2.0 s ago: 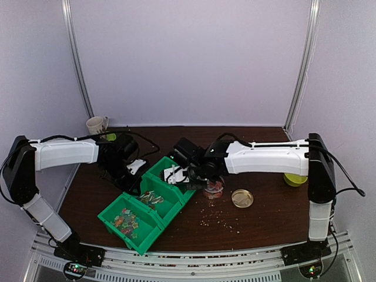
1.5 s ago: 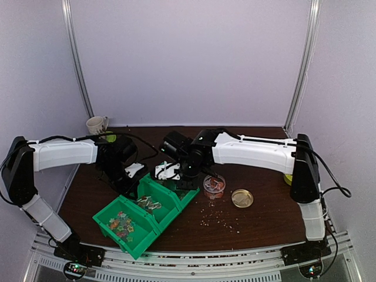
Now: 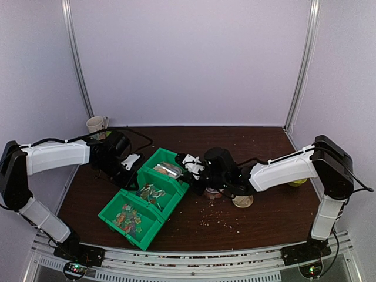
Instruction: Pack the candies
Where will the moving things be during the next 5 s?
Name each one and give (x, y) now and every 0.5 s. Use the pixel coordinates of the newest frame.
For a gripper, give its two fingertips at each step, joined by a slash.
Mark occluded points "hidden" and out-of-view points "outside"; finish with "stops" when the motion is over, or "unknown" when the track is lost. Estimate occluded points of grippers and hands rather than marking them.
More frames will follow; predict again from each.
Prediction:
green three-compartment bin: (145, 198) (146, 197) (148, 196) (148, 195) (147, 194) (146, 193) (146, 193) (146, 193) (151, 195) (157, 195) (155, 200)
metal scoop: (173, 172) (175, 168) (187, 157) (210, 161) (228, 175) (232, 183) (234, 184) (233, 180) (209, 168) (199, 155) (195, 168)
robot's left gripper: (136, 188)/(137, 188) (136, 187)/(138, 187) (137, 186)/(138, 187) (134, 185)/(136, 185) (133, 184)/(135, 185) (133, 184)/(135, 185) (133, 184)/(134, 184) (133, 184)/(134, 184) (136, 186)/(138, 187) (148, 193)/(150, 193) (146, 195)/(148, 195)
robot's right gripper: (181, 179)/(181, 177) (185, 176)/(186, 174) (193, 165)/(194, 163) (222, 166)/(223, 165) (238, 182)/(239, 180) (241, 190)/(242, 188) (241, 189)/(242, 188) (242, 185)/(243, 184) (212, 168)/(213, 166) (214, 149)/(215, 148) (205, 166)/(206, 164)

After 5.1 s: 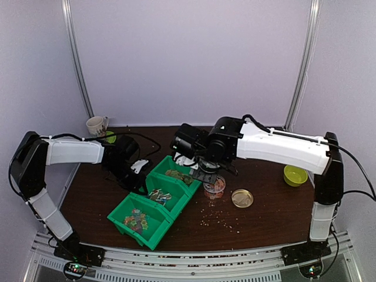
green three-compartment bin: (154, 202) (149, 206) (147, 206) (145, 204) (144, 205) (144, 204) (144, 203) (144, 201) (147, 198) (148, 197) (148, 195)
metal scoop: (194, 172) hidden hidden hidden hidden hidden hidden (172, 175) (174, 169) (182, 161) (198, 153)
robot's left gripper: (145, 194)/(147, 194) (141, 192)/(143, 193) (138, 193)/(140, 193) (134, 192)/(136, 193) (135, 193)/(136, 194) (135, 194)/(137, 195) (136, 193)/(138, 194) (137, 190)/(139, 191) (140, 187)/(142, 188) (139, 187)/(141, 187) (135, 185)/(136, 186)
robot's right gripper: (205, 169)/(206, 167) (199, 179)/(200, 177) (190, 181)/(191, 179) (189, 181)/(189, 179) (188, 183)/(189, 181) (174, 182)/(175, 180) (177, 184)/(177, 182) (177, 184)/(178, 182) (182, 176)/(183, 175) (190, 170)/(191, 169) (207, 160)/(208, 159)

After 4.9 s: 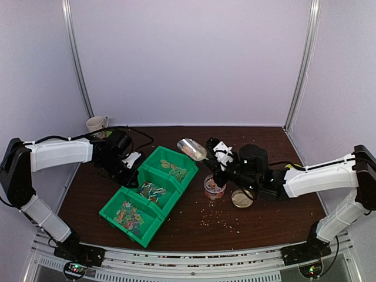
green three-compartment bin: (149, 196) (145, 189) (142, 182) (138, 175) (140, 175) (138, 175) (135, 174) stops
metal scoop: (196, 152) (208, 162) (219, 172) (231, 182) (230, 184) (232, 184) (234, 183) (237, 175) (240, 156) (244, 154) (246, 150)
robot's left gripper: (135, 185)/(137, 186) (122, 179)/(124, 179) (123, 169)/(125, 170) (124, 170)/(125, 170) (125, 170)/(127, 171) (121, 169)/(125, 170) (117, 166)/(122, 167) (114, 159)/(123, 160) (114, 153)/(135, 156) (128, 156)/(148, 163) (133, 157)/(152, 164)
robot's right gripper: (205, 161)/(207, 160) (225, 175)/(226, 174) (235, 186)/(237, 185) (238, 188)/(239, 186) (238, 188)/(239, 187) (239, 188)/(240, 187) (242, 186)/(243, 184) (245, 180)/(246, 178) (248, 157)/(249, 156) stops

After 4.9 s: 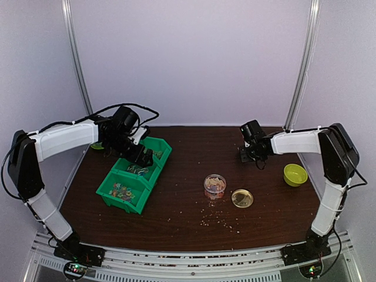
clear candy jar: (214, 187) (214, 187) (214, 187) (214, 187) (214, 187) (214, 187) (214, 185) (212, 183) (209, 184) (207, 185) (205, 185)
robot's left gripper: (133, 157)/(152, 164) (134, 157)/(152, 164) (134, 157)/(152, 164) (134, 157)/(152, 164) (133, 154)/(152, 161) (131, 152)/(150, 159) stops
robot's right gripper: (248, 155)/(249, 154) (245, 150)/(246, 150) (241, 156)/(246, 155) (242, 146)/(252, 145) (230, 176)/(250, 165) (231, 188)/(251, 177) (215, 190)/(231, 177) (215, 181)/(233, 169) (231, 176)/(249, 168) (224, 181)/(241, 171) (233, 202)/(246, 190)

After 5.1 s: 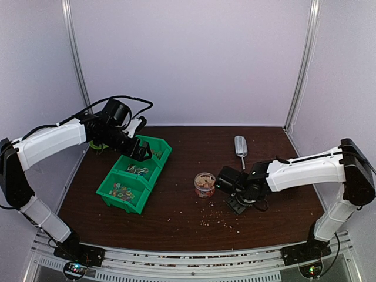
gold jar lid: (242, 199) hidden hidden hidden hidden hidden (217, 191) (199, 191) (190, 199) (186, 205) (185, 208)
robot's left gripper: (132, 150)/(151, 156) (132, 151)/(151, 158) (133, 152)/(152, 159) (133, 153)/(152, 159) (133, 153)/(152, 159) (137, 151)/(154, 158) (154, 151)/(163, 169) (174, 169)/(168, 201) (176, 180)/(170, 207) (179, 187)/(172, 208) (179, 195)/(175, 207)
robot's right gripper: (233, 205)/(245, 194) (235, 208)/(243, 199) (235, 208)/(239, 202) (236, 206)/(237, 205) (236, 204)/(236, 204) (231, 191)/(231, 191) (212, 194)/(212, 194) (197, 193)/(197, 193) (192, 202)/(192, 202) (188, 205)/(188, 205) (187, 208)/(187, 208)

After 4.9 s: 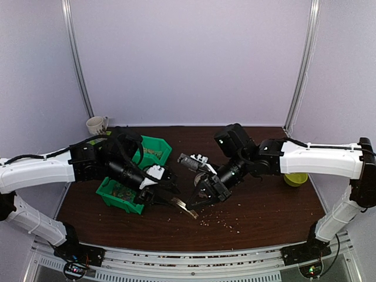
gold jar lid: (184, 208) (186, 210) (186, 211) (186, 212) (190, 212) (199, 205) (214, 197) (229, 197) (230, 206) (231, 215) (231, 216)
robot's left gripper: (179, 194)/(174, 207) (179, 199)/(175, 207) (179, 200)/(175, 209) (180, 202)/(177, 209) (179, 205)/(177, 210) (190, 200)/(189, 204) (211, 187)/(212, 189) (226, 191)/(227, 193) (225, 198)/(227, 201) (218, 193)/(226, 200) (198, 160)/(210, 174)
robot's right gripper: (187, 207)/(187, 207) (188, 210)/(188, 210) (189, 210)/(189, 210) (189, 210)/(189, 210) (190, 211)/(189, 209) (210, 173)/(214, 172) (240, 153)/(250, 153) (249, 153)/(258, 154) (248, 154)/(258, 155) (246, 157)/(258, 157) (236, 181)/(253, 173)

